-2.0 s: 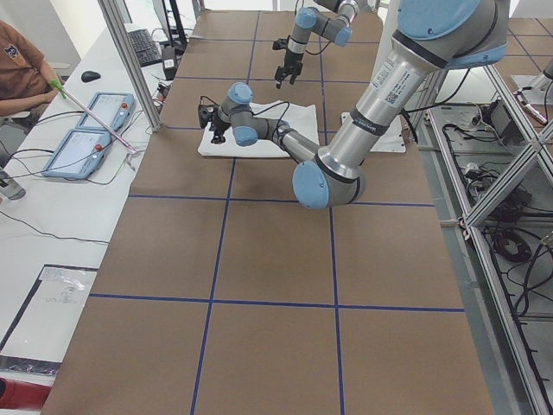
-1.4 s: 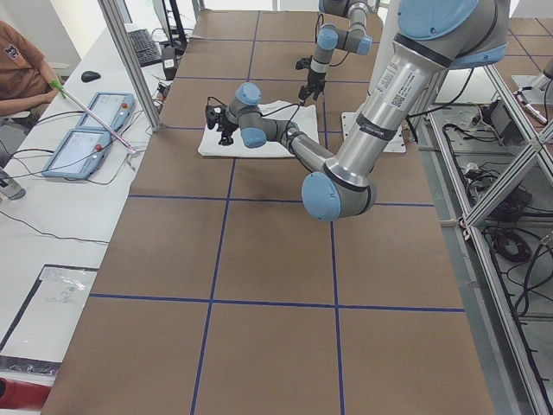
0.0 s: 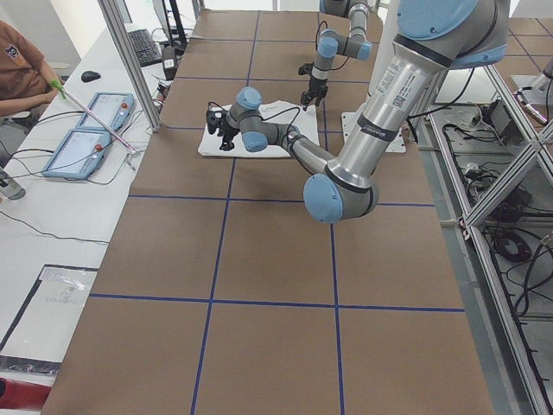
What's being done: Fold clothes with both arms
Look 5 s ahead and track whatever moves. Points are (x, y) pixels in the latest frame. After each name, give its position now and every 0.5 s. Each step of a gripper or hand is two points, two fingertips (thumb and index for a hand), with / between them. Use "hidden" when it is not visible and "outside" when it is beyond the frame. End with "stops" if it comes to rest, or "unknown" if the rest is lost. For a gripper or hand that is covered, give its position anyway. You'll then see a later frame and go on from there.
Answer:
robot's left gripper: (221, 149)/(219, 137) (221, 150)/(219, 138) (222, 149)/(220, 136) (247, 139)/(244, 126) (298, 138)/(292, 128) (323, 151)/(316, 141) (327, 155)/(320, 146) (326, 154)/(322, 149) (324, 144)/(324, 143) (332, 123)/(332, 123) (308, 110)/(308, 110)
robot's right gripper: (304, 111)/(316, 106) (306, 112)/(314, 109) (311, 110)/(312, 110) (318, 109)/(318, 109) (319, 107)/(319, 107) (319, 106)/(319, 106) (319, 106)/(320, 105) (319, 105)/(320, 105) (322, 105)/(322, 105) (330, 98)/(330, 98) (308, 86)/(309, 86)

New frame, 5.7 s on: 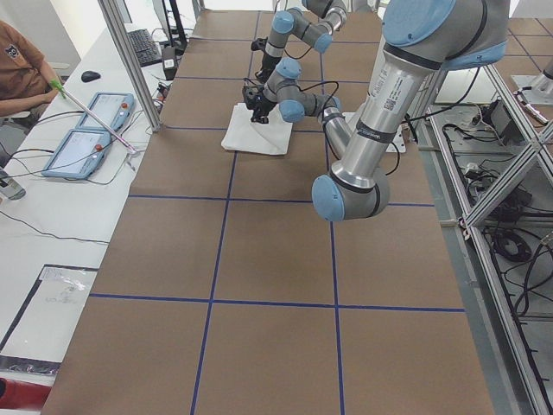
robot's left gripper: (253, 122)/(253, 121) (228, 134)/(227, 134) (211, 145)/(209, 135) (218, 156)/(220, 145) (221, 177)/(229, 165) (216, 210)/(228, 195) (224, 243)/(238, 219) (226, 257)/(239, 231) (225, 263)/(240, 237) stops
robot's right gripper: (263, 89)/(263, 89) (241, 97)/(243, 96) (217, 82)/(227, 76) (228, 55)/(235, 48) (250, 31)/(252, 23) (266, 16)/(264, 8) stops

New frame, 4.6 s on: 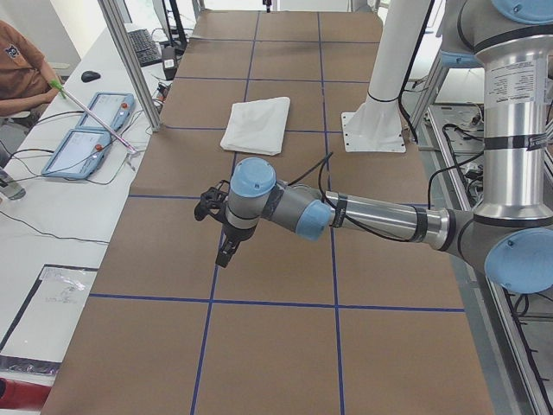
human hand on the left: (55, 89)/(60, 92) (55, 89)/(60, 92) (55, 89)/(60, 92) (55, 89)/(60, 92) (55, 89)/(60, 92) (55, 89)/(60, 92) (55, 89)/(60, 92) (55, 89)/(60, 92) (54, 88)/(59, 91) (52, 85)/(57, 89) (47, 80)/(52, 84)
robot's left gripper: (224, 263)/(239, 237) (224, 263)/(240, 237) (226, 258)/(241, 233) (227, 262)/(242, 236) (230, 273)/(243, 246) stops

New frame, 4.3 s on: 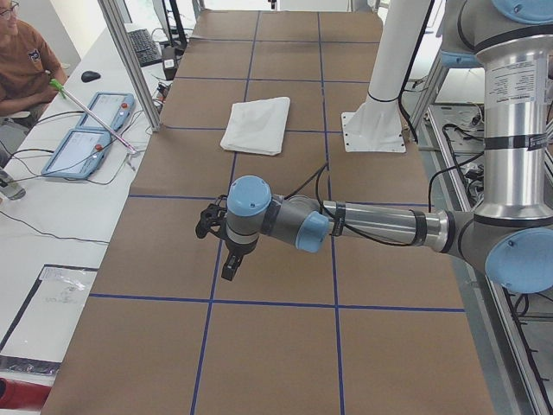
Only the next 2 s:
human hand on the left: (54, 86)/(59, 90) (48, 82)/(54, 85) (43, 77)/(48, 81) (44, 78)/(54, 87) (49, 83)/(66, 98)

